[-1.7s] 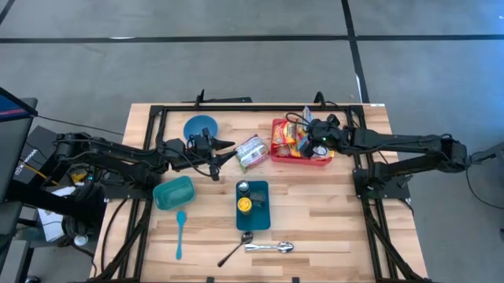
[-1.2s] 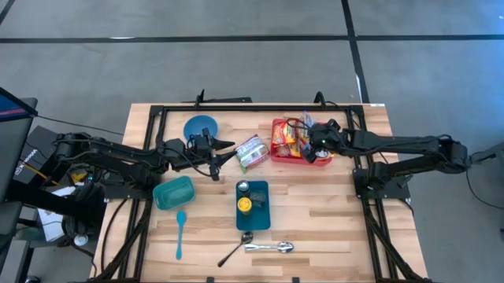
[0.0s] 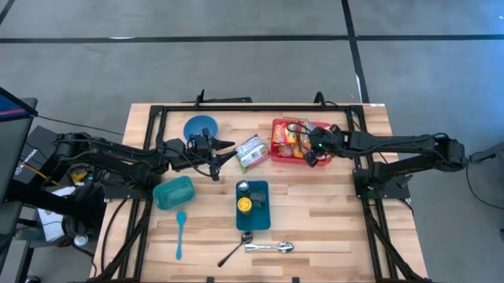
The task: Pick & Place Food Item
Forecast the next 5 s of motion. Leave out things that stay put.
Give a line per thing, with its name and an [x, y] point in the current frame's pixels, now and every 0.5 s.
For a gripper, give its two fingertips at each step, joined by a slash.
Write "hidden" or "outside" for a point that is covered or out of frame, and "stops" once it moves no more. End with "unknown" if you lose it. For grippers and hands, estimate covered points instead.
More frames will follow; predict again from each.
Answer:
robot's left gripper: [235, 143]/[237, 151] [235, 143]/[237, 151] [235, 144]/[238, 152] [232, 143]/[235, 151] [228, 141]/[232, 146] [231, 154]/[235, 157] [228, 153]/[232, 154] [231, 153]/[234, 159] [232, 153]/[236, 160] [237, 151]/[241, 160] [232, 149]/[235, 157]
robot's right gripper: [311, 144]/[312, 143] [310, 145]/[313, 142] [309, 147]/[315, 141] [313, 144]/[318, 139] [315, 138]/[321, 134] [310, 136]/[314, 133] [307, 138]/[311, 134] stops

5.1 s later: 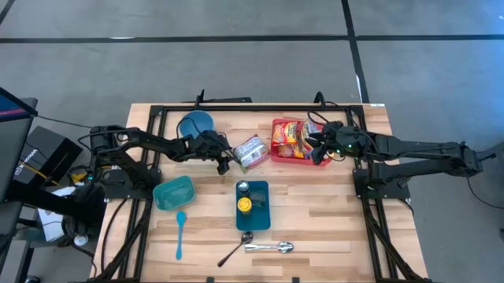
robot's left gripper: [232, 150]/[235, 158] [235, 150]/[237, 159] [234, 150]/[236, 159] [236, 150]/[238, 159] [236, 152]/[238, 158] [237, 154]/[237, 155] [237, 154]/[237, 154] [238, 148]/[238, 148] [240, 143]/[240, 143] [242, 146]/[242, 146] [244, 148]/[244, 148]
robot's right gripper: [305, 139]/[309, 135] [305, 139]/[309, 135] [305, 139]/[309, 135] [305, 140]/[309, 135] [305, 140]/[309, 135] [305, 140]/[309, 135] [305, 140]/[309, 135] [305, 140]/[309, 135] [294, 142]/[297, 137] [279, 149]/[282, 143] [270, 154]/[274, 143]

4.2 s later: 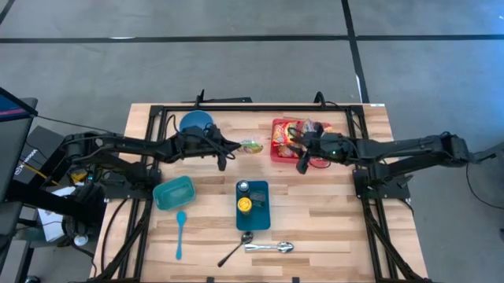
green and white snack bag: [249, 147] [250, 149] [252, 151] [253, 152] [254, 153] [254, 153] [255, 153] [257, 155] [262, 158] [272, 150] [284, 135]
robot's left gripper: [241, 145]/[241, 145] [243, 144]/[243, 144] [244, 148]/[244, 148] [245, 149]/[245, 149] [246, 151]/[246, 151] [247, 150]/[247, 150] [247, 150]/[247, 150] [246, 150]/[247, 150] stops
robot's right gripper: [287, 146]/[290, 140] [274, 153]/[276, 146] [267, 155]/[271, 144] [264, 157]/[267, 147] [265, 157]/[267, 148] [265, 156]/[266, 150] [266, 153]/[266, 153] [266, 153]/[266, 153] [266, 153]/[266, 153] [268, 150]/[268, 150] [283, 130]/[283, 130]

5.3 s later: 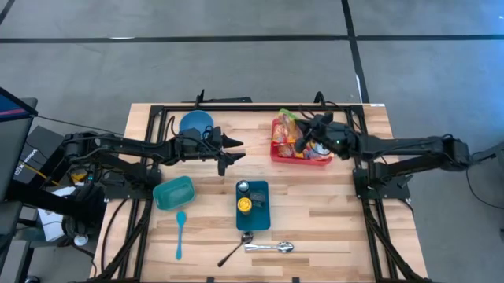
green and white snack bag: [291, 126] [298, 126] [305, 126] [308, 126] [310, 128] [305, 132] stops
robot's right gripper: [295, 121]/[295, 121] [307, 121]/[307, 121] [318, 122]/[318, 122] [321, 120]/[321, 120] [317, 127]/[317, 127] [311, 133]/[311, 133] [308, 136]/[308, 136] [308, 136]/[308, 136] [306, 136]/[309, 135] [306, 137]/[310, 134] [303, 136]/[310, 131]

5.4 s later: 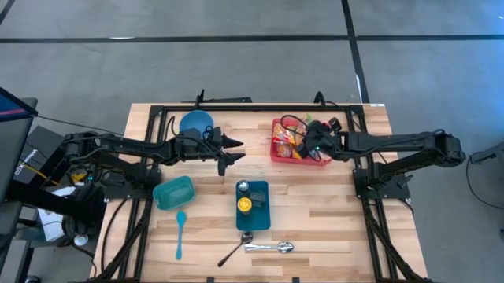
robot's left gripper: [243, 145]/[245, 154] [243, 145]/[245, 154] [243, 145]/[245, 154] [244, 145]/[245, 154] [243, 147]/[245, 156] [241, 168]/[239, 177] stops
robot's right gripper: [303, 133]/[310, 128] [301, 138]/[306, 134] [296, 168]/[296, 167] [299, 204]/[299, 203] [298, 230]/[298, 229] [299, 237]/[299, 236] [295, 244]/[297, 241] [292, 247]/[294, 243] [291, 249]/[293, 246] stops

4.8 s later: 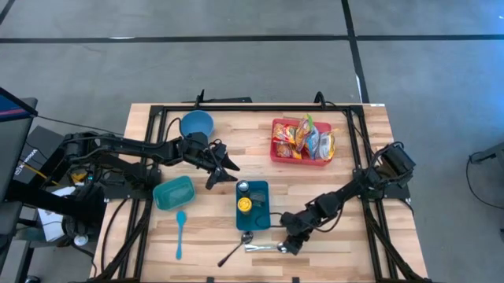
silver spoon: [271, 248] [271, 248] [269, 251] [267, 250] [265, 255] [259, 248] [254, 244] [255, 219] [266, 195] [278, 168] [280, 153]
robot's left gripper: [240, 171]/[238, 180] [240, 171]/[238, 180] [240, 171]/[238, 180] [240, 171]/[238, 180] [240, 171]/[238, 180] [240, 171]/[238, 180] [240, 171]/[238, 180] [240, 170]/[238, 179] [241, 168]/[239, 177] [244, 154]/[244, 164] [244, 149]/[245, 158]
robot's right gripper: [289, 251]/[291, 248] [290, 251]/[291, 249] [289, 249]/[289, 249] [287, 246]/[287, 246] [285, 250]/[285, 250] [278, 240]/[278, 240] [274, 234]/[274, 234] [275, 212]/[275, 212] [289, 192]/[289, 192] [303, 168]/[303, 168] [298, 161]/[298, 161]

